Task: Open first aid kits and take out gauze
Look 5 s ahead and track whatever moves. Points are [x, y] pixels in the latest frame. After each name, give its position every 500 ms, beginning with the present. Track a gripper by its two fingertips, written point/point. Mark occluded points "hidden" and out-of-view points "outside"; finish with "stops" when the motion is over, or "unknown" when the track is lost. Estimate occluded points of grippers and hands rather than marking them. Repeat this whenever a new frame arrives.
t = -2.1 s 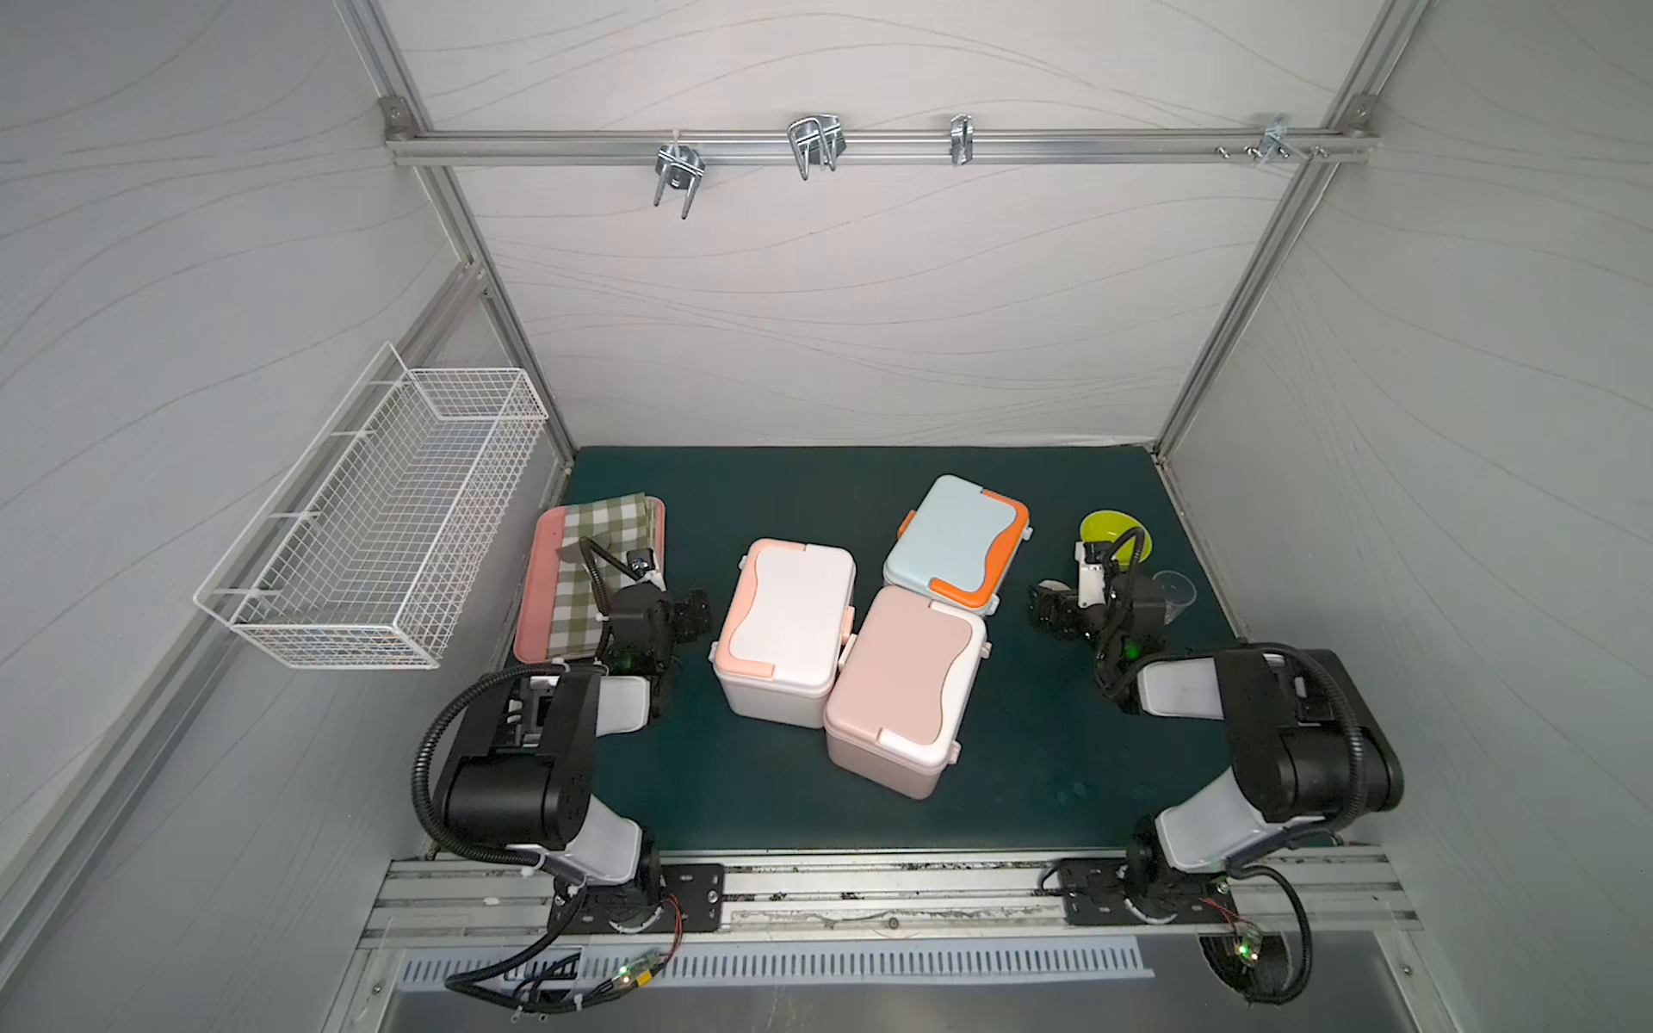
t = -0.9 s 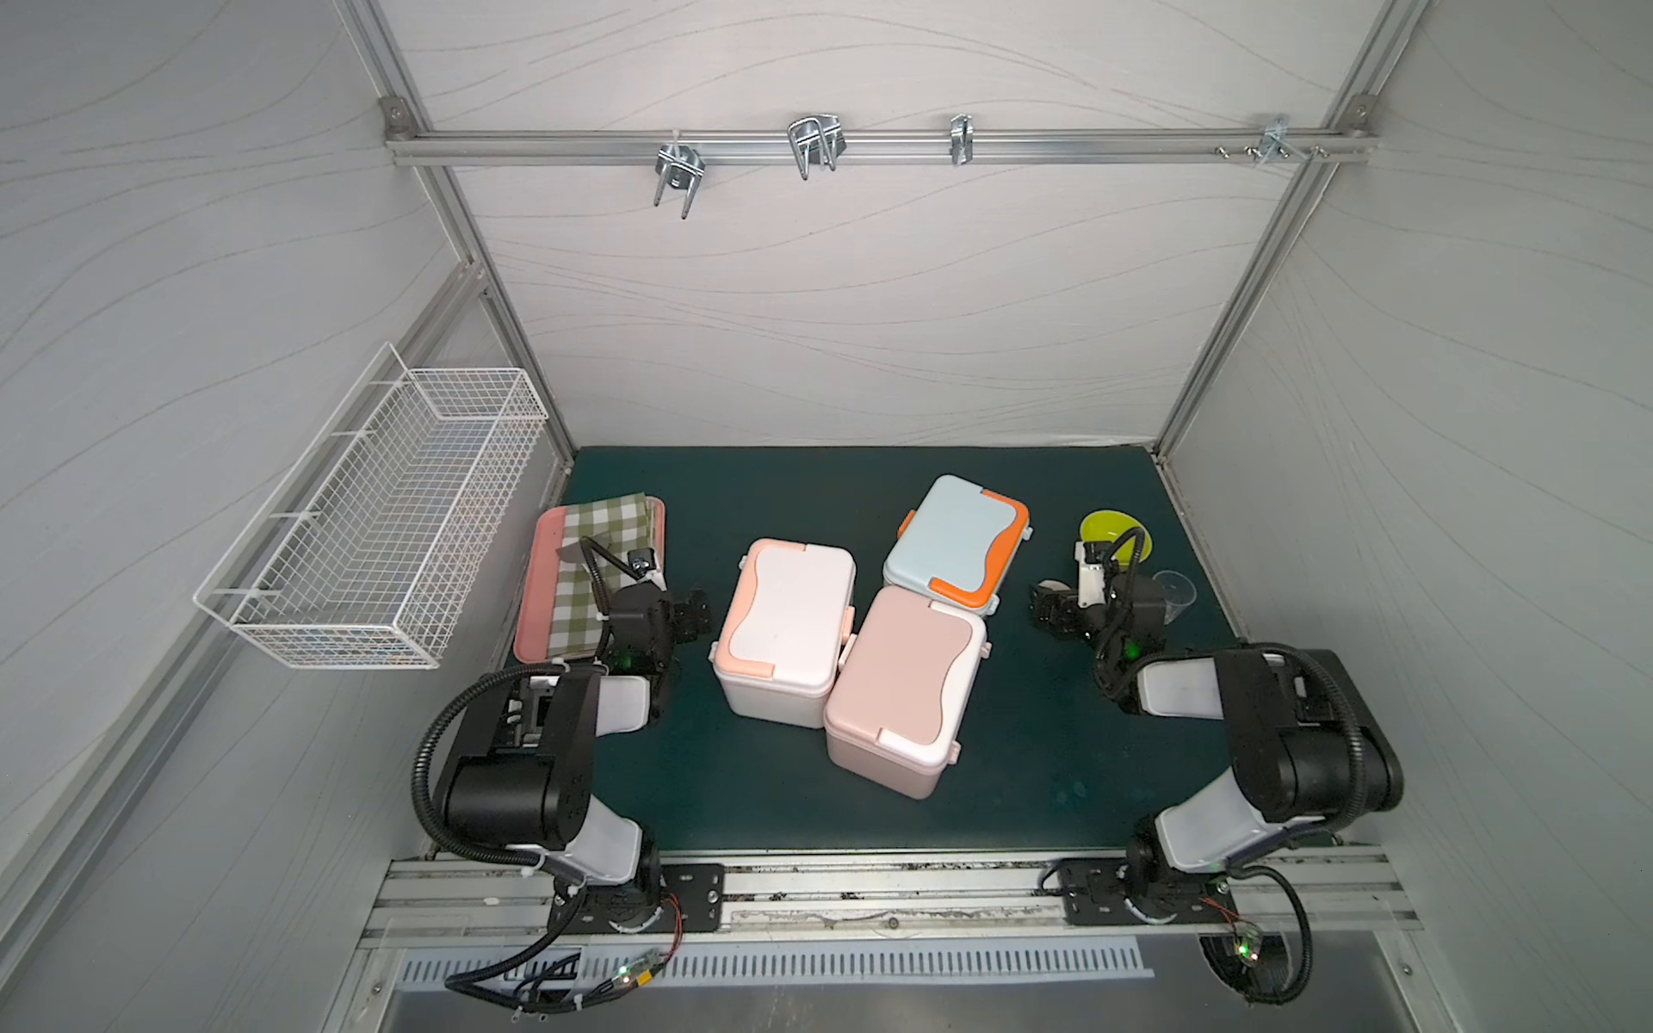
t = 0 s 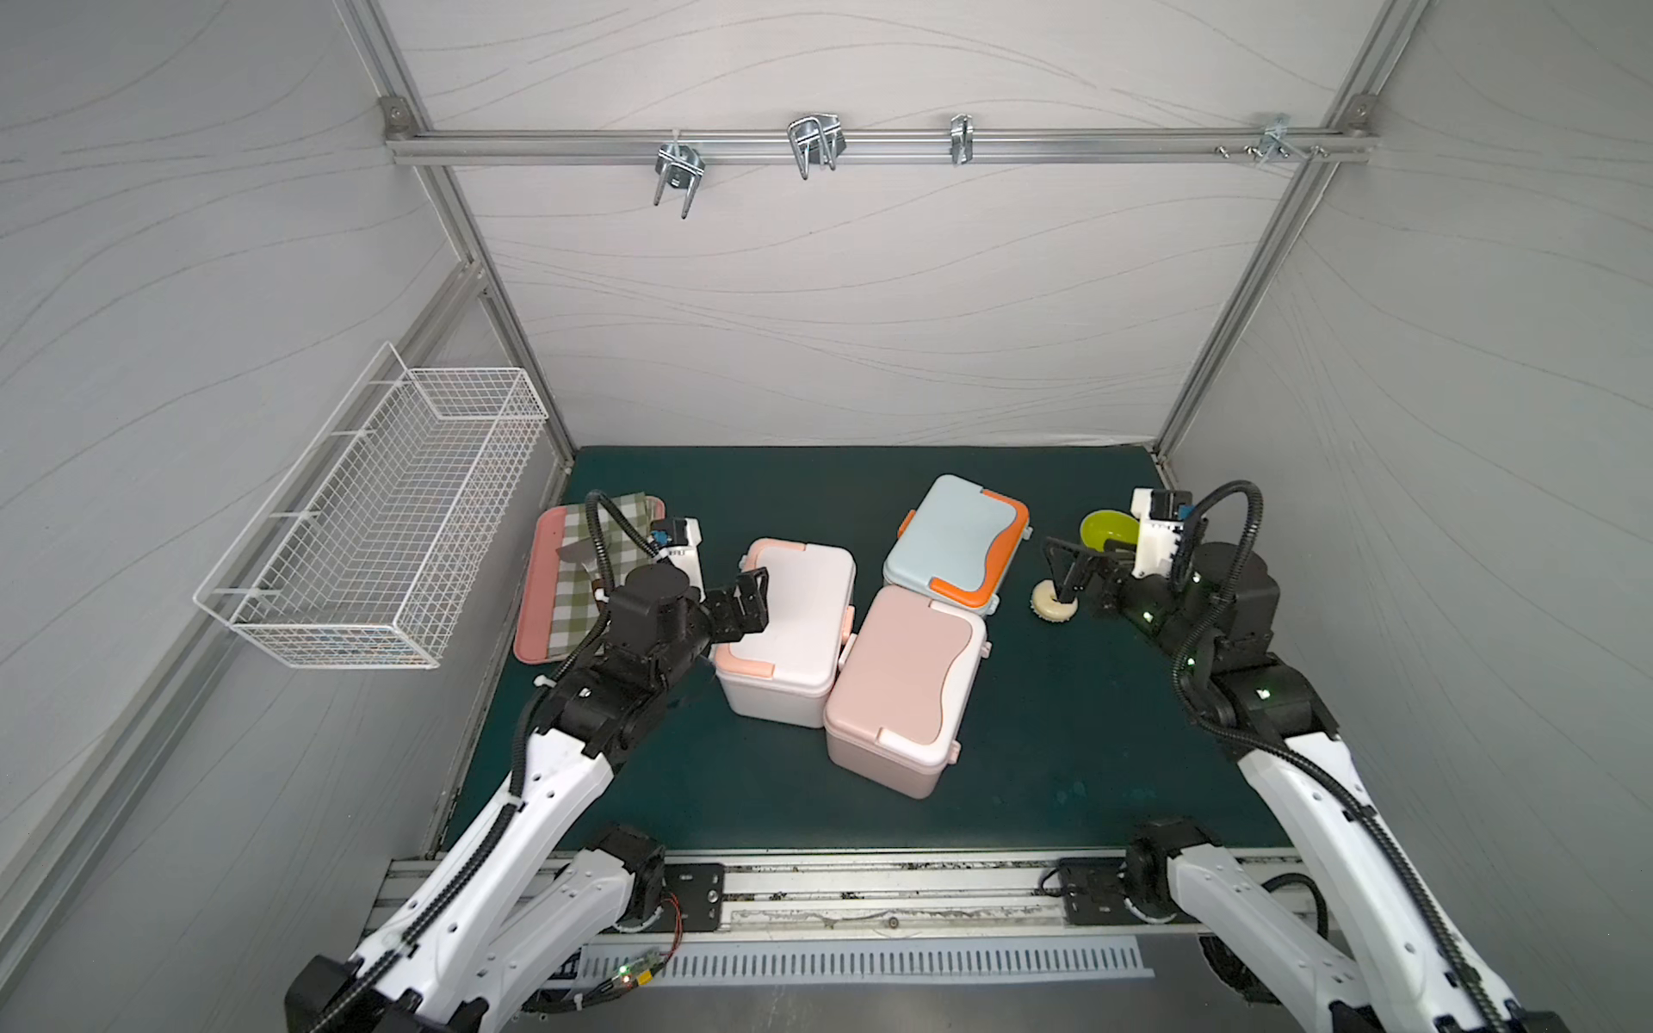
white first aid kit with peach handle: [783, 630] [783, 630] [783, 630] [788, 622] [788, 550] [778, 537] [777, 537] [776, 535] stops
blue first aid kit with orange handle: [956, 553] [956, 553] [956, 553] [956, 553] [956, 553] [935, 543] [922, 537] stops
left gripper: [765, 622]/[765, 573] [739, 690]/[752, 640] [762, 731]/[770, 702] [811, 700]/[819, 669] [834, 584]/[824, 550] [804, 591]/[798, 559] [808, 595]/[800, 564] [815, 578]/[802, 549] [835, 609]/[830, 576] [890, 692]/[876, 659] [889, 688]/[882, 656]
right gripper: [1056, 597]/[1049, 542] [1043, 664]/[1012, 628] [992, 721]/[971, 690] [984, 715]/[968, 690] [1002, 622]/[984, 604] [980, 549]/[959, 526] [982, 555]/[959, 532] [992, 612]/[973, 592] [985, 672]/[963, 654] [947, 655]/[931, 639] [947, 631]/[929, 615]

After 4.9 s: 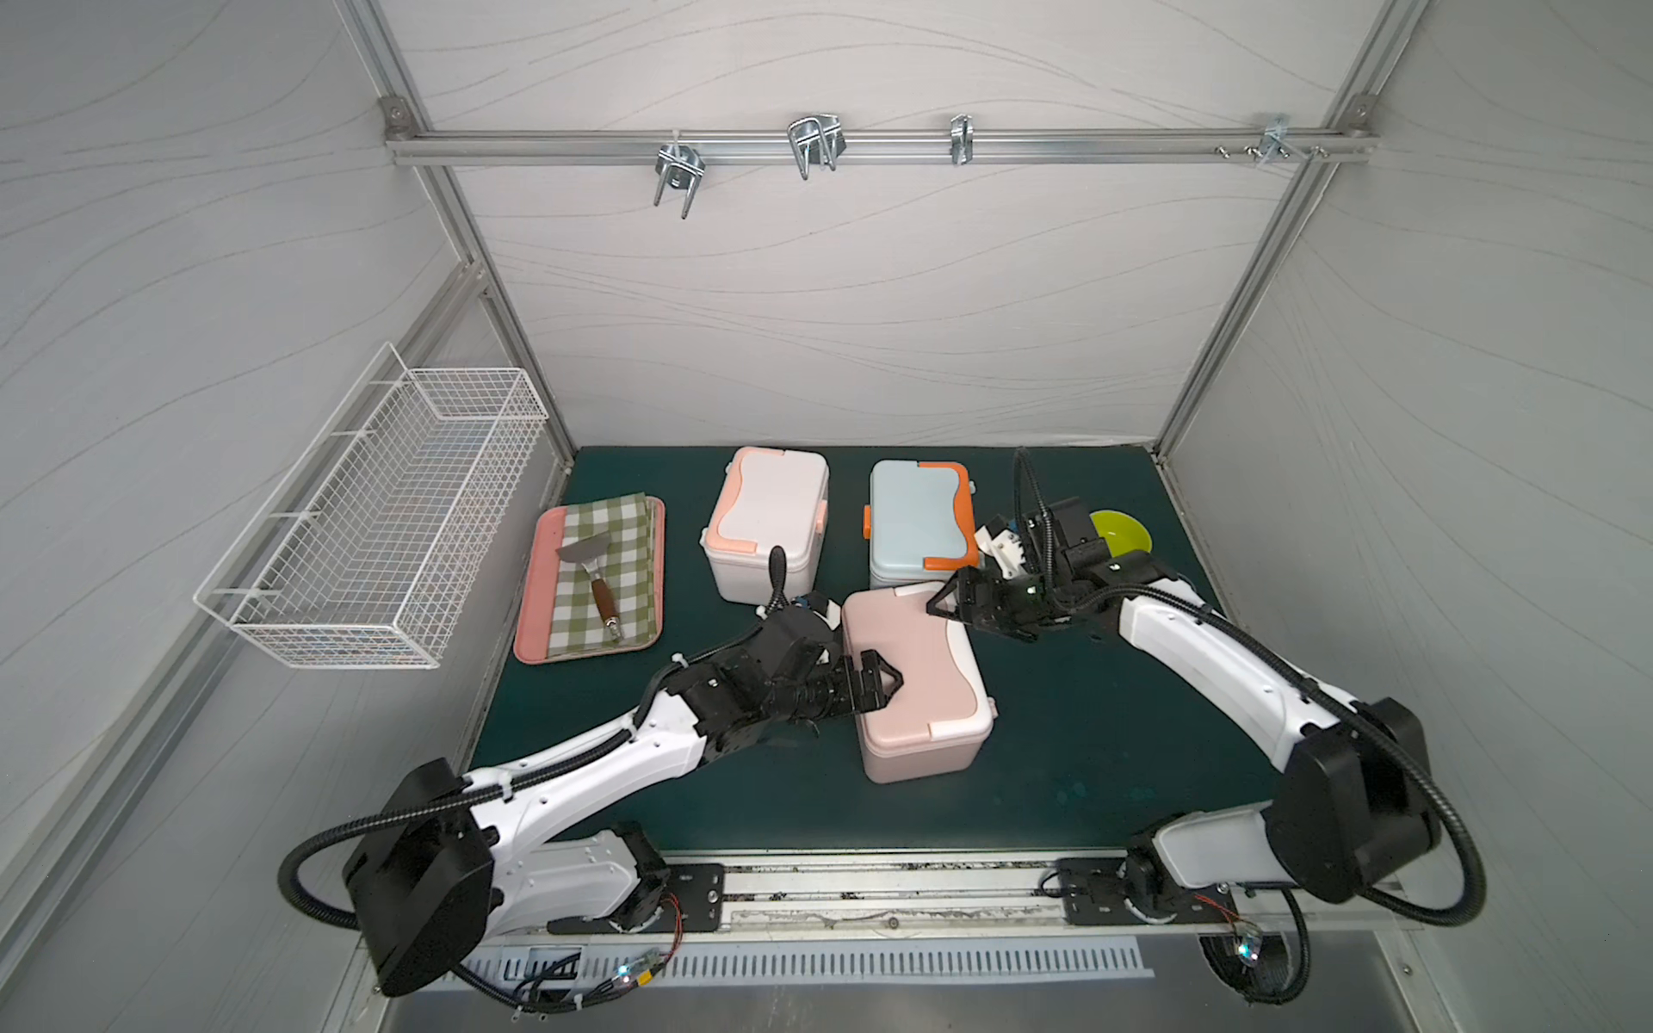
left gripper: [896, 692]/[888, 659] [862, 673]/[856, 648] [867, 654]/[858, 633] [870, 655]/[861, 635] [868, 659]/[861, 641] [854, 664]/[851, 644] [840, 669]/[840, 647] [831, 676]/[835, 651] [828, 686]/[838, 657] [825, 696]/[841, 664] [819, 704]/[833, 668]
right gripper: [945, 620]/[927, 604] [956, 678]/[938, 658] [956, 692]/[936, 671] [948, 692]/[928, 669] [938, 691]/[920, 665] [930, 683]/[912, 657] [922, 676]/[904, 650] [917, 674]/[898, 647] [916, 679]/[897, 649] stops

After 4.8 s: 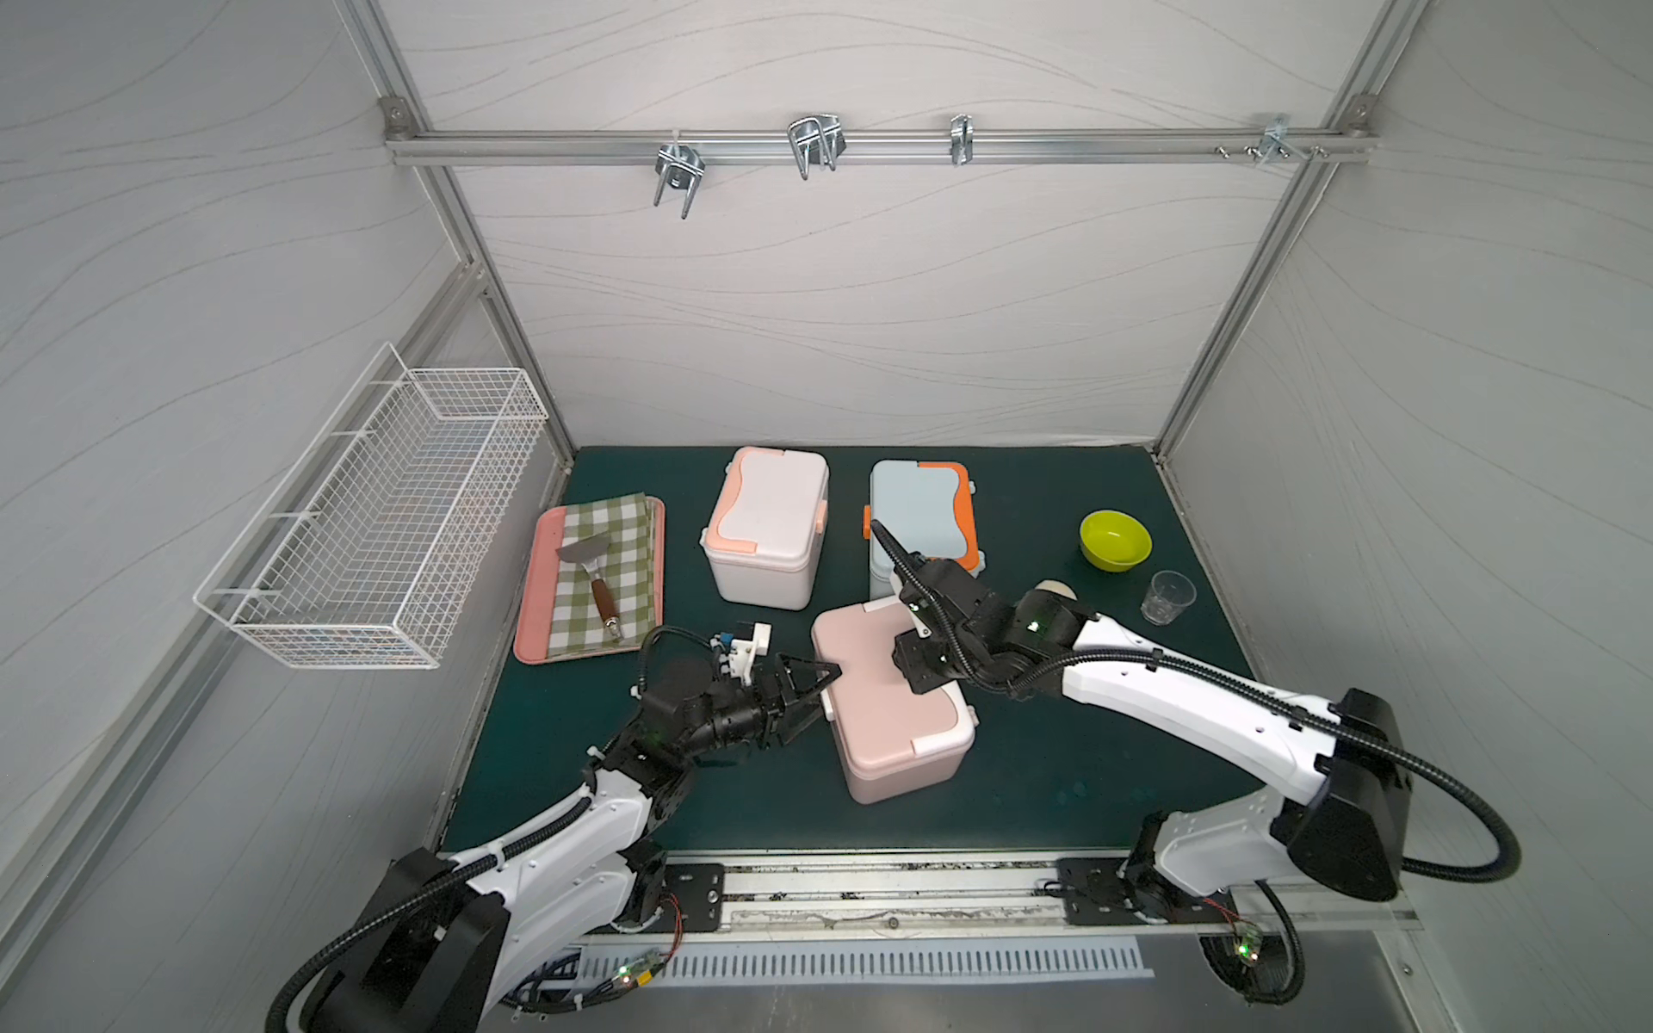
left gripper: [824, 702]/[839, 666] [811, 706]/[825, 670] [795, 718]/[813, 679] [820, 724]/[821, 687] [823, 725]/[816, 690] [798, 726]/[792, 694] [791, 713]/[790, 684] [813, 702]/[830, 676] [819, 700]/[839, 674] stops
right gripper: [912, 687]/[894, 653] [906, 685]/[886, 650] [904, 698]/[883, 664] [932, 717]/[911, 685] [950, 725]/[930, 694] [950, 726]/[928, 699] [967, 705]/[946, 677] [961, 700]/[936, 680] stops

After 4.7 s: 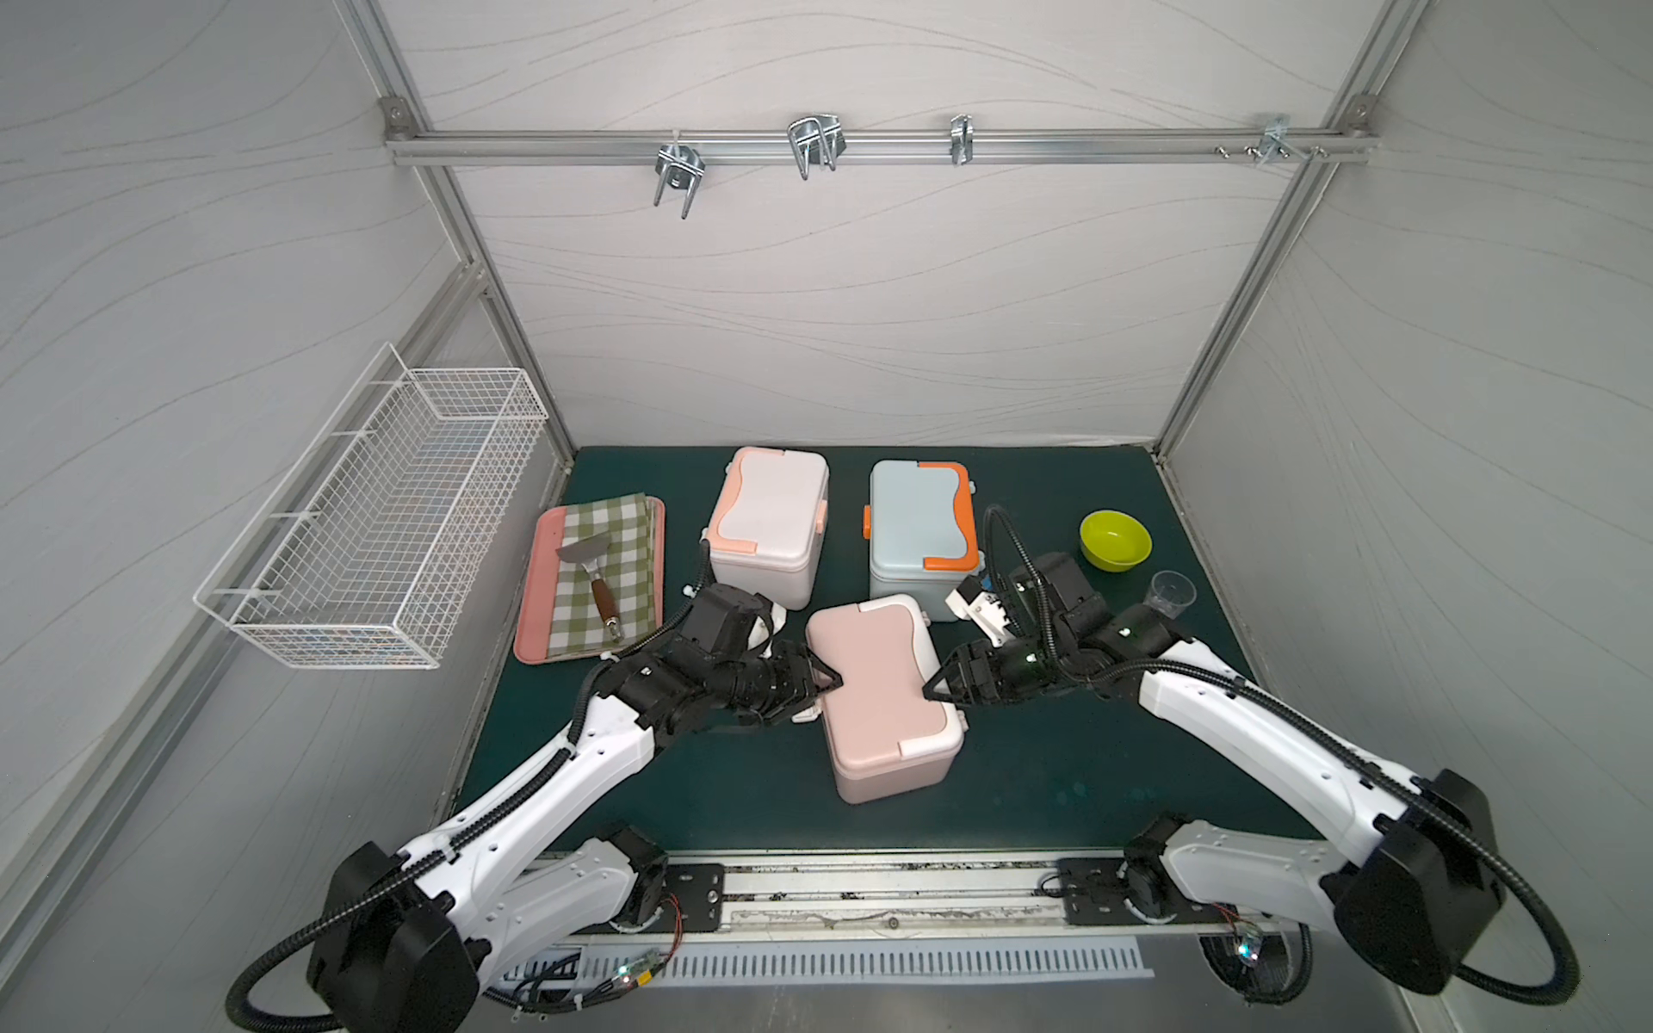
pink first aid kit: [883, 697] [881, 695] [879, 693] [882, 691] [891, 696] [900, 691] [906, 687] [925, 684] [939, 693] stops
left gripper: [819, 700]/[839, 674] [816, 696]/[848, 663] [813, 692]/[857, 652] [844, 668]/[891, 626] [960, 611]/[976, 578] [978, 615]/[983, 583] [920, 655]/[916, 619] [886, 680]/[876, 642] [879, 674]/[874, 639] stops
right gripper: [950, 705]/[922, 687] [955, 703]/[926, 684] [960, 701]/[930, 681] [986, 692]/[958, 664] [1041, 672]/[1018, 633] [1066, 678]/[1041, 637] [1021, 696]/[993, 659] [1027, 706]/[1004, 671] [1060, 698]/[1040, 663] [1038, 697]/[998, 660] [1005, 703]/[961, 675]

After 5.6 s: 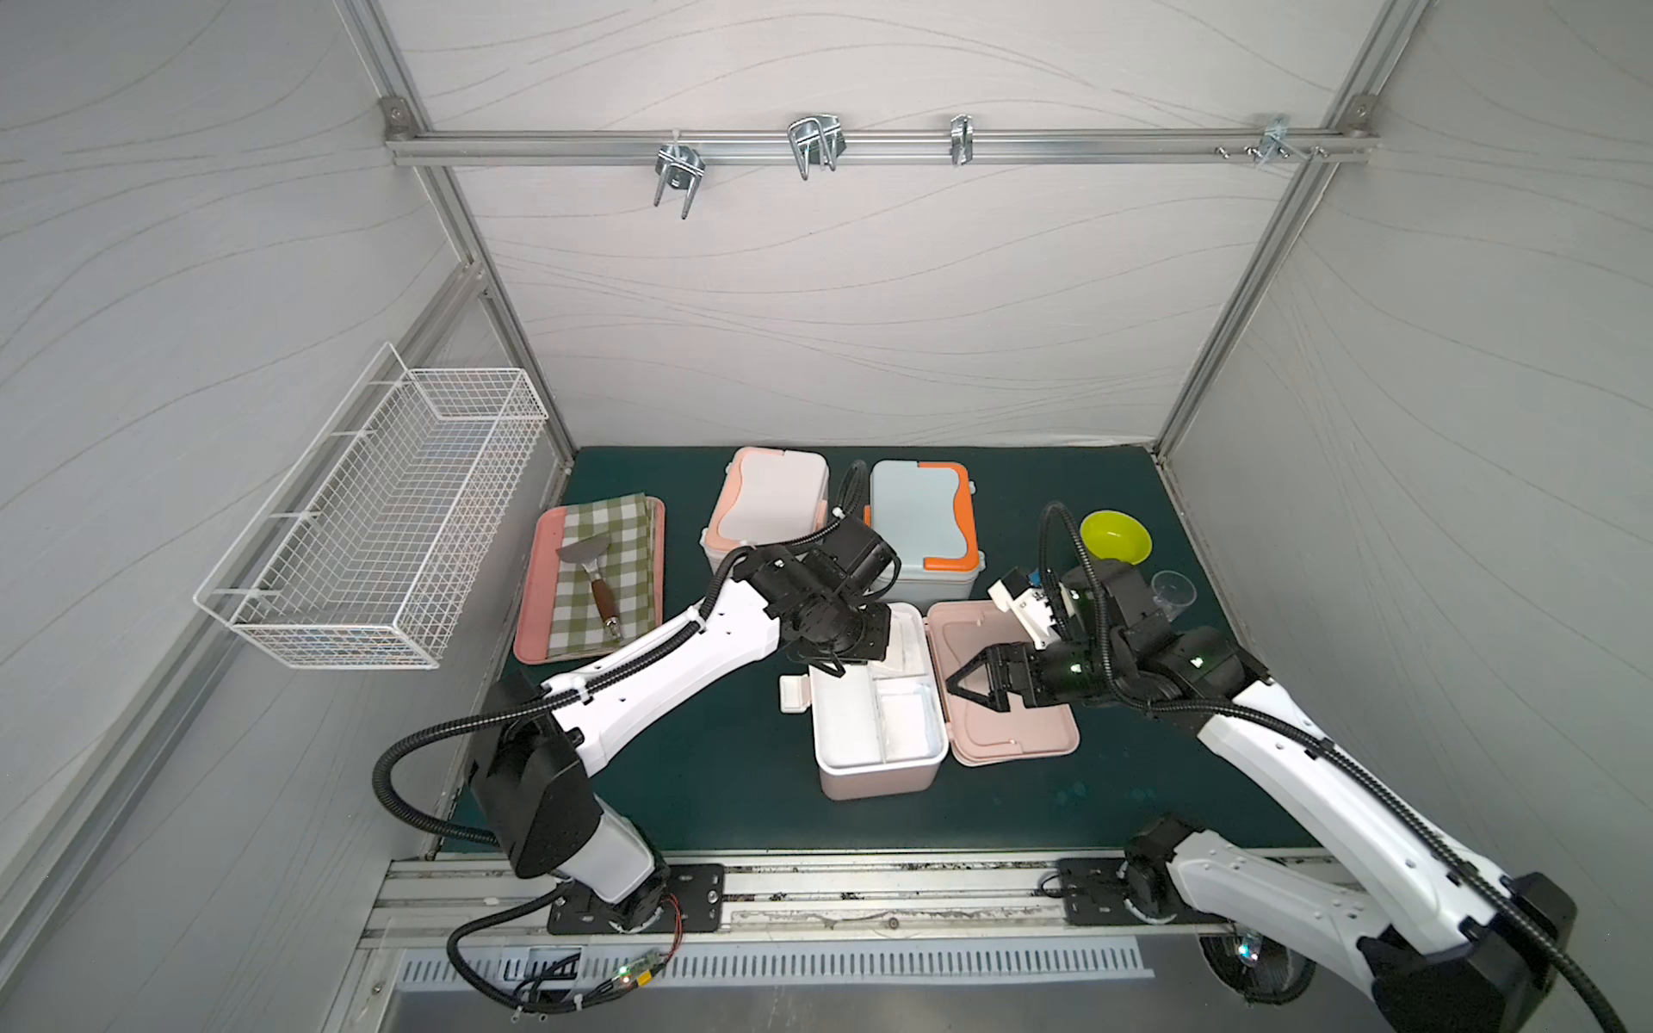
white gauze packet: [894, 638] [793, 604] [715, 659] [700, 676] [644, 704] [628, 706] [626, 703] stops
left gripper: [876, 651]/[883, 638] [780, 630]/[783, 617] [705, 671]/[705, 659] [690, 687]/[690, 674] [641, 710]/[644, 695] [622, 722]/[629, 696] [628, 723]/[642, 682] [706, 723]/[725, 689] [802, 723]/[825, 701] [878, 727]/[905, 712] [876, 741]/[905, 718]
right gripper: [992, 708]/[945, 682] [987, 710]/[940, 684] [979, 715]/[930, 690] [977, 718]/[928, 692] [976, 718]/[927, 692] [976, 718]/[927, 692] [980, 720]/[931, 694] [999, 716]/[952, 688] [1021, 710]/[975, 680] stops

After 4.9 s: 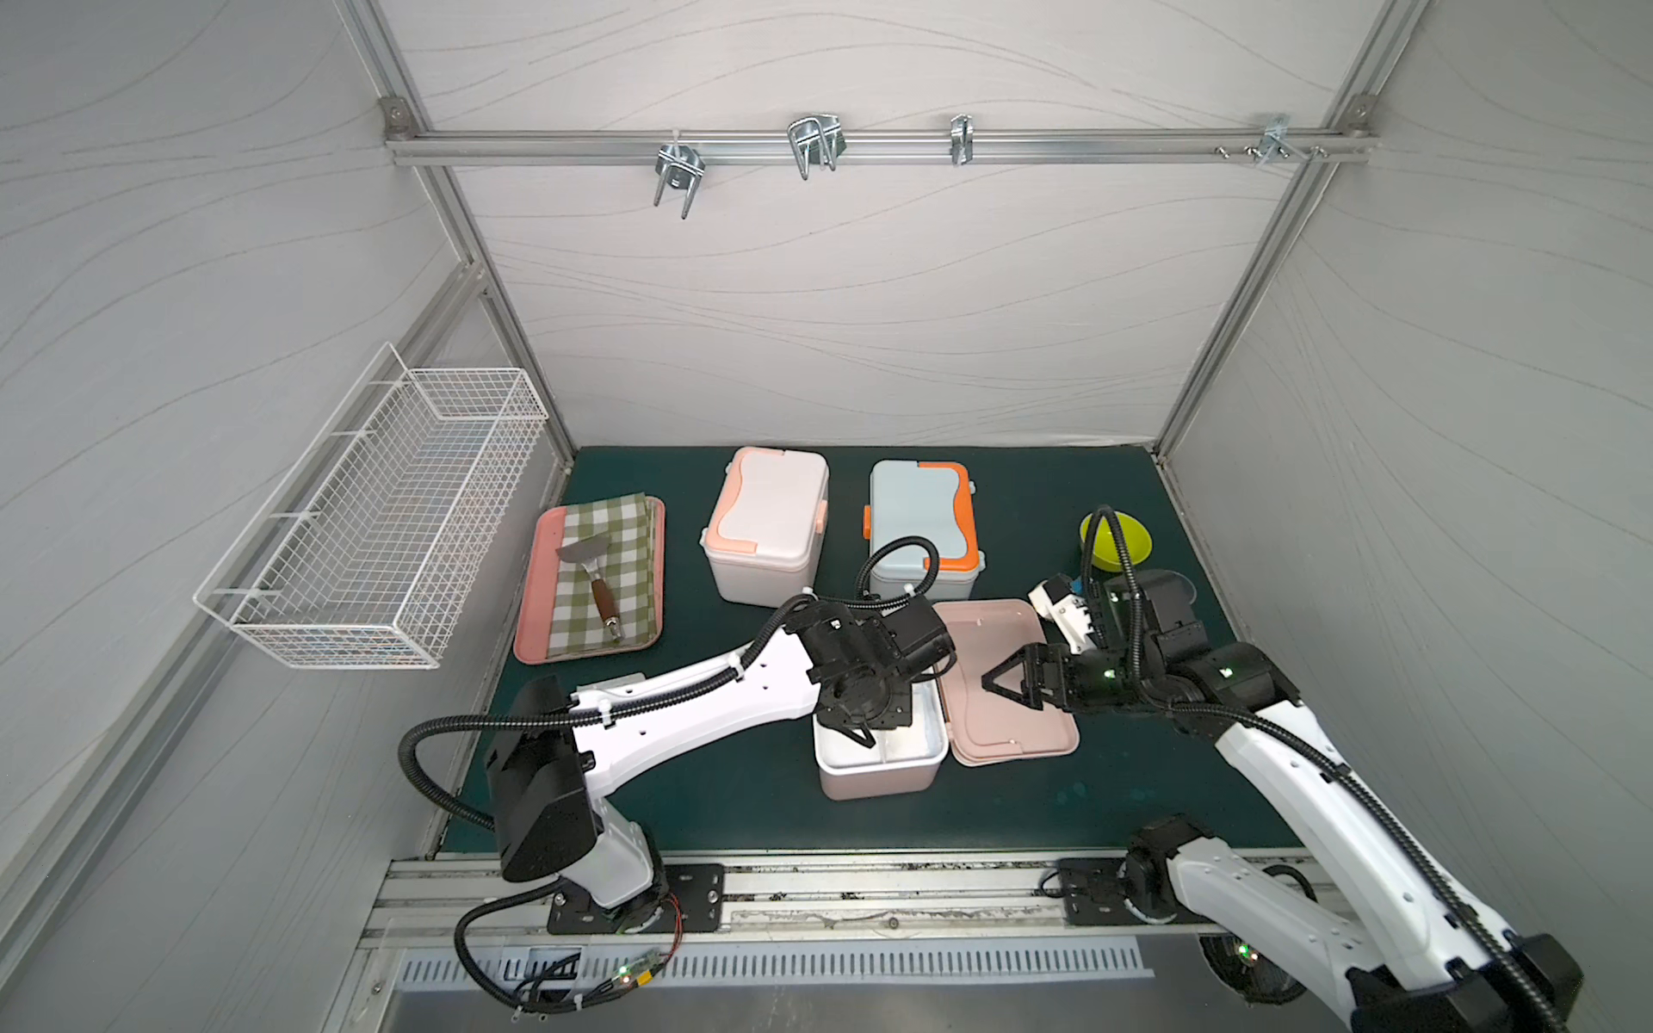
white gauze packet: [899, 723] [899, 723] [824, 704] [750, 685] [700, 682] [706, 685] [707, 687] [705, 687] [705, 687] [705, 687] hidden
left gripper: [876, 741]/[907, 718] [878, 739]/[899, 721] [805, 718]/[819, 702] [732, 697]/[740, 683] [690, 692]/[700, 679] [691, 707]/[706, 681] [686, 721]/[709, 677] [687, 710]/[709, 667] [711, 696]/[728, 657] [735, 685]/[745, 650] [759, 682]/[762, 648]
right gripper: [1028, 708]/[982, 679] [1020, 710]/[974, 684] [1006, 725]/[955, 700] [991, 740]/[936, 716] [982, 746]/[925, 723] [989, 749]/[930, 723] [990, 747]/[932, 721] [990, 733]/[937, 705] [967, 695]/[923, 666] [932, 668]/[899, 641] [878, 659]/[860, 635]

